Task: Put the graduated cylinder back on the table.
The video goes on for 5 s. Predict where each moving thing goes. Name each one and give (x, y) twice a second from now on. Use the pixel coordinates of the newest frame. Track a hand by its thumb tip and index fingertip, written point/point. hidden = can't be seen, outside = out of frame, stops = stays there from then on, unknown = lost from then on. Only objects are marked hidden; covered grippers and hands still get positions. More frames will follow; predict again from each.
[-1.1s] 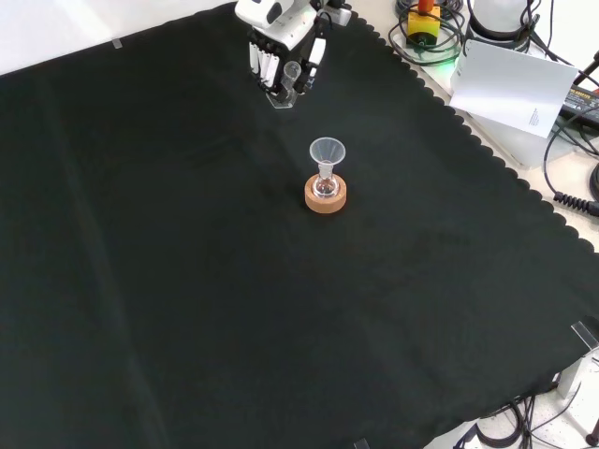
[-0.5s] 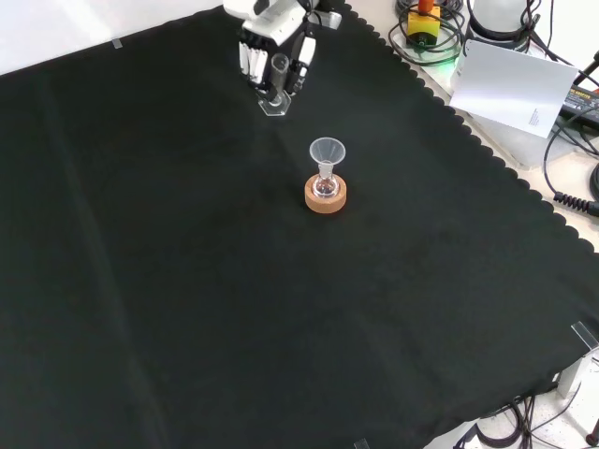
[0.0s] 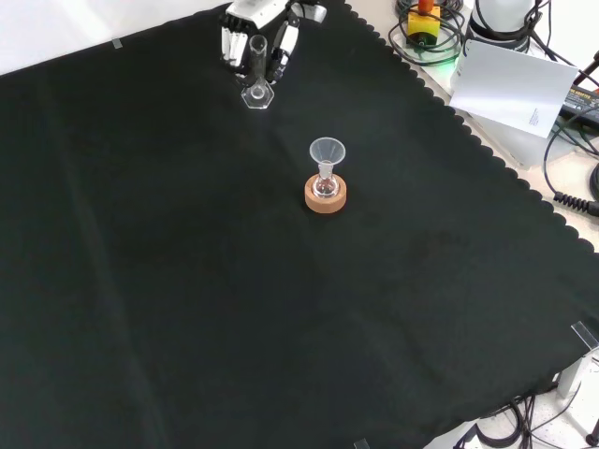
clear graduated cylinder: (257, 73) (258, 113) (253, 133) (246, 145) (240, 153) (239, 156) (238, 160) (235, 160) stops
five-fingered robot hand: (271, 79)/(249, 81) (271, 120)/(250, 123) (266, 140)/(243, 143) (259, 152)/(236, 153) (253, 160)/(230, 161) (252, 163)/(229, 165) (251, 167)/(228, 169) (248, 167)/(224, 171) (248, 164)/(223, 172) (253, 166)/(217, 174) (247, 152)/(202, 161)

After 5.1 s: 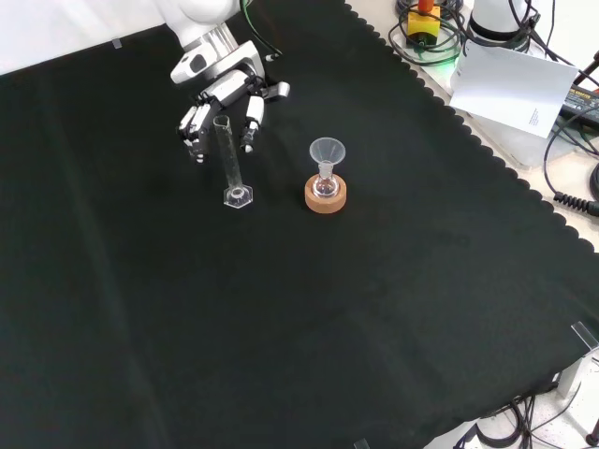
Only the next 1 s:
five-fingered robot hand: (246, 150)/(198, 158) (249, 121)/(190, 123) (251, 89)/(187, 83)

